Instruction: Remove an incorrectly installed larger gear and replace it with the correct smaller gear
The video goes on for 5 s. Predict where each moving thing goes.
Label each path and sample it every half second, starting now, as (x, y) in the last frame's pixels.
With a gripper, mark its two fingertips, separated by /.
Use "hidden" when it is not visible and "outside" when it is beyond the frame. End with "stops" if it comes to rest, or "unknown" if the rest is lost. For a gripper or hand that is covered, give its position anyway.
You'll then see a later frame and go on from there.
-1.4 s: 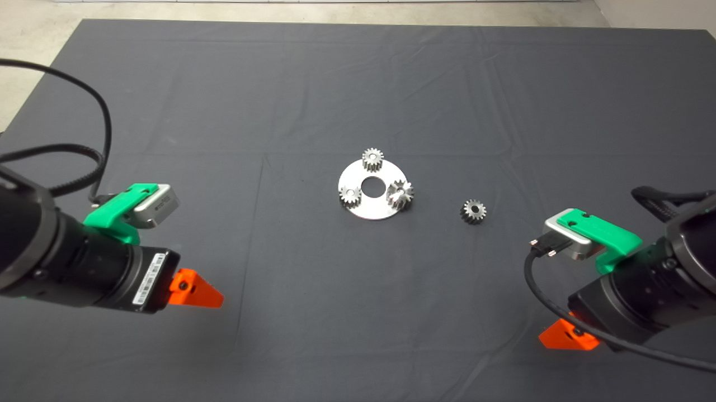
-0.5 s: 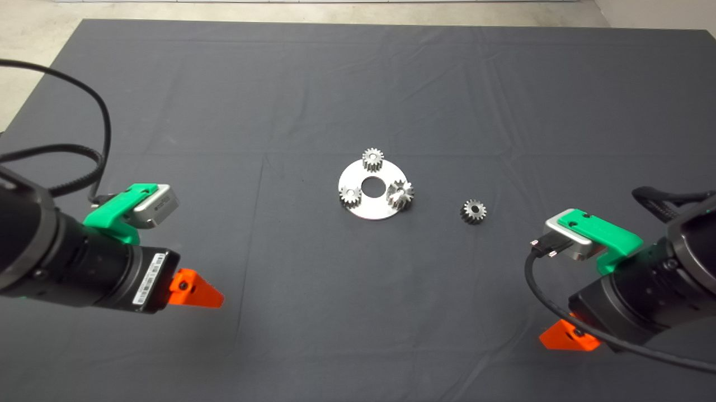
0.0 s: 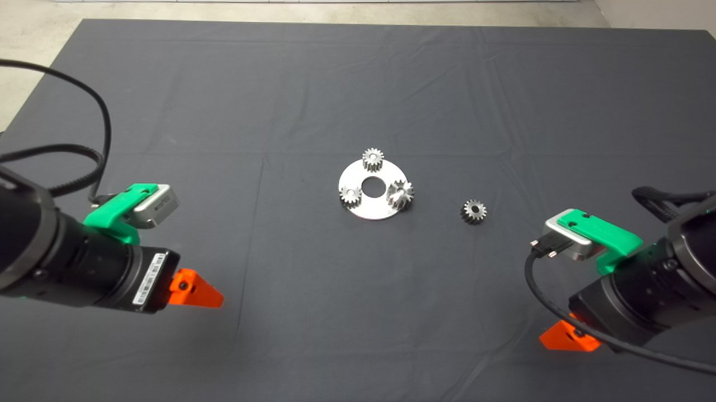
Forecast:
robot's right gripper: (553, 340)/(608, 303) (533, 315)/(578, 276) (451, 255)/(484, 222) (428, 239)/(454, 204) (422, 222)/(446, 185) (408, 219)/(432, 183) (400, 219)/(424, 185) (397, 215)/(422, 183) (396, 212)/(422, 181) (391, 210)/(417, 179) (389, 209)/(412, 182)

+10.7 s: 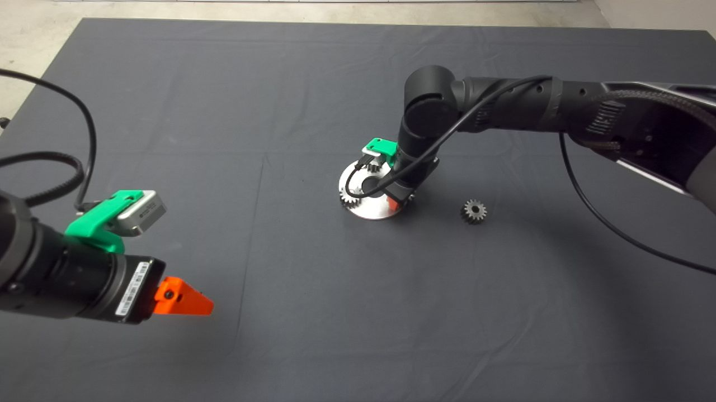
larger silver gear: (399, 194) (399, 194) (399, 194) (399, 194) (400, 194) (400, 192) (403, 188) (406, 183) (436, 176) (446, 177) (449, 178)
robot's right gripper: (395, 206)/(410, 191) (395, 206)/(410, 191) (395, 206)/(409, 192) (395, 206)/(409, 192) (395, 206)/(409, 191) (395, 201)/(409, 187) (393, 192)/(406, 177) (402, 192)/(415, 177) (431, 184)/(446, 171) (438, 189)/(453, 176) (443, 189)/(458, 178)

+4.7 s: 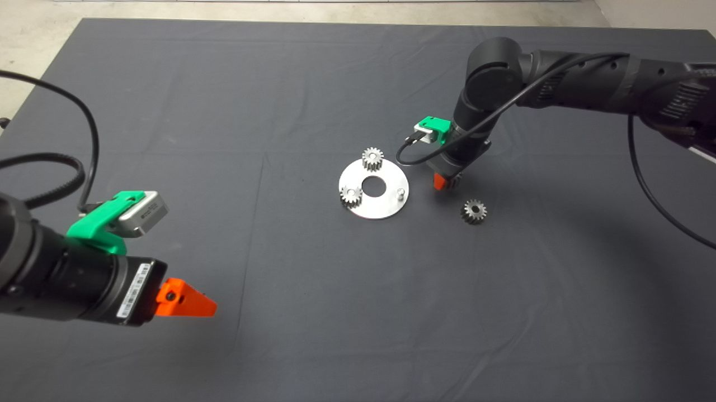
robot's left gripper: (149, 304)/(214, 309) (149, 305)/(214, 311) (149, 305)/(214, 311) (149, 305)/(214, 311) (149, 305)/(214, 311) (149, 305)/(214, 311) (150, 305)/(215, 311) (154, 305)/(218, 313) (162, 305)/(226, 318) (161, 305)/(225, 318) (174, 306)/(237, 325)
robot's right gripper: (440, 186)/(456, 174) (444, 188)/(459, 176) (445, 185)/(461, 174) (445, 185)/(462, 173) (443, 185)/(463, 170) (442, 178)/(465, 160) (454, 194)/(479, 170) (467, 207)/(492, 176) (476, 217)/(499, 185) (475, 232)/(497, 199) (468, 231)/(492, 199)

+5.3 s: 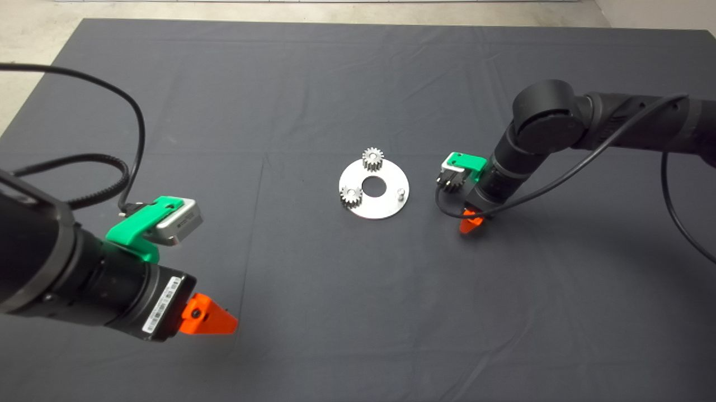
robot's right gripper: (467, 228)/(490, 196) (467, 225)/(489, 195) (469, 221)/(489, 195) (468, 218)/(486, 195) (469, 217)/(485, 197) (470, 216)/(485, 197) (470, 216)/(485, 198) (469, 217)/(486, 199) (467, 218)/(484, 201) (463, 225)/(480, 208) (464, 224)/(480, 209)

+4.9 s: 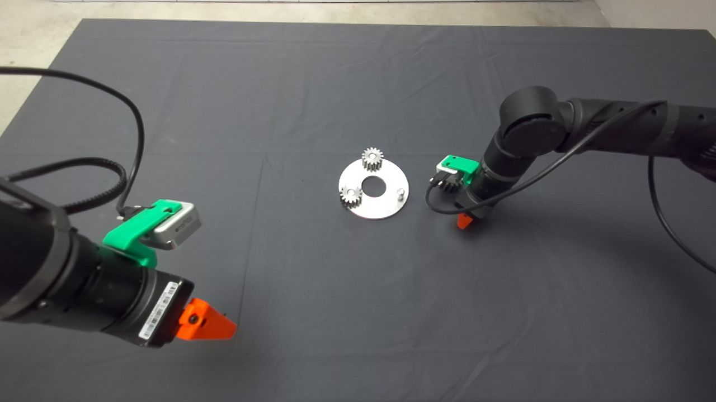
smaller silver gear: (470, 213) (470, 213) (470, 213) (470, 213) (468, 215) (457, 216) (430, 205) (410, 194) (399, 184) stops
robot's right gripper: (464, 225)/(480, 208) (466, 223)/(479, 210) (467, 222)/(479, 211) (467, 222)/(479, 211) (464, 225)/(475, 214) (456, 224)/(467, 212) (429, 214)/(440, 201) (405, 199)/(417, 187) (394, 190)/(407, 179) stops

